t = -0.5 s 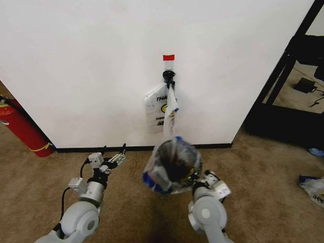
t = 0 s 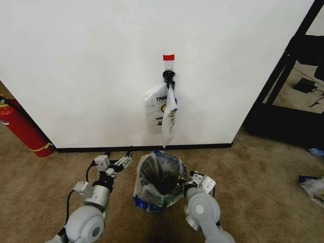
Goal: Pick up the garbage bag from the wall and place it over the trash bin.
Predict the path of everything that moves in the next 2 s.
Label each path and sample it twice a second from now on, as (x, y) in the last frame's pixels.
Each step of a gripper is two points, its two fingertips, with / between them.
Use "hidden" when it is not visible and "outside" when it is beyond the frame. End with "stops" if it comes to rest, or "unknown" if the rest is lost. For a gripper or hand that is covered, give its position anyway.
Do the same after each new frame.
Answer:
robot's left gripper: (113, 149)/(131, 147) (117, 149)/(135, 147) (115, 147)/(134, 146) (99, 146)/(120, 145) (88, 150)/(112, 150)
robot's right gripper: (183, 178)/(183, 178) (183, 178)/(179, 175) (194, 175)/(181, 167) (236, 150)/(213, 147) (254, 158)/(227, 155)

